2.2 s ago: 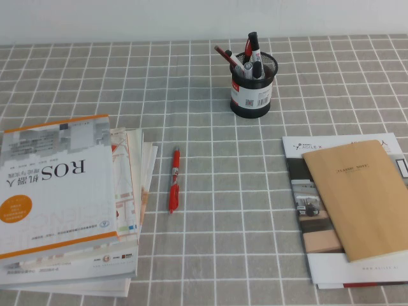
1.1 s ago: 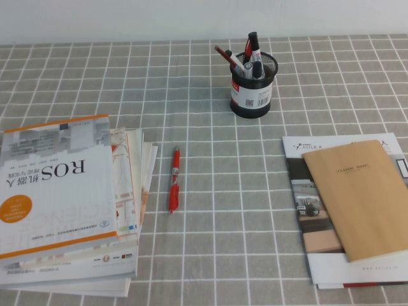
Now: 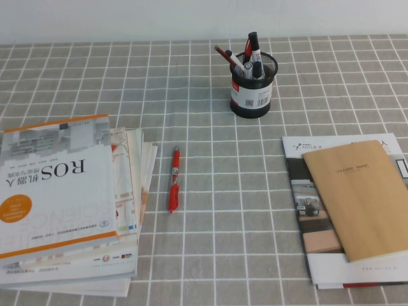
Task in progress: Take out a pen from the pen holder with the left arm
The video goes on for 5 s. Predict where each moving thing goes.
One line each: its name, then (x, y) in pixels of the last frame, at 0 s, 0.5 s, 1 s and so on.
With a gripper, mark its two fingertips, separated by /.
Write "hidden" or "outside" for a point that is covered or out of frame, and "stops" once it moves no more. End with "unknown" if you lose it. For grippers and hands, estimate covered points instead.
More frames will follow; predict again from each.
black robot gripper: outside outside (142, 60)/(143, 71) (188, 31)/(189, 41) (200, 65)/(202, 74) (175, 59)/(176, 68) (128, 61)/(130, 69) (91, 48)/(91, 56) (55, 30)/(54, 39) outside (95, 14)/(96, 25)

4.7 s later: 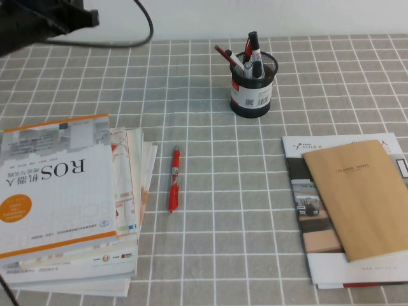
dark red pencil: (240, 70) (240, 70) (240, 70) (240, 70) (240, 70) (241, 70) (243, 65) (240, 44) (231, 3) (172, 111) (163, 138)
black robot gripper: (97, 12)/(98, 23) (93, 15)/(95, 27) (179, 64)/(180, 74) (215, 71)/(216, 79) (210, 57)/(225, 70) (217, 44)/(233, 59) (224, 42)/(229, 48) (224, 24)/(229, 30) outside (166, 73)/(172, 72) (162, 99)/(168, 98)

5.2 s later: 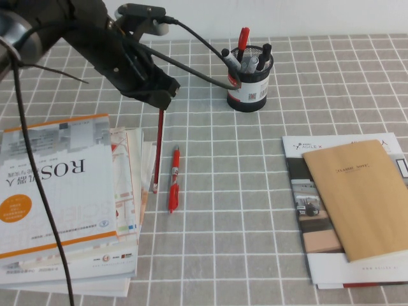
dark red pencil: (159, 149) (155, 163) (153, 172) (157, 179) stops
black robot gripper: (160, 109)/(166, 108) (159, 122)/(166, 122) (158, 133)/(165, 133) (155, 143)/(168, 142) (145, 94)/(155, 94) (112, 80)/(116, 86) (82, 137)/(82, 147) (61, 208)/(60, 220) (28, 219)/(29, 229) outside outside

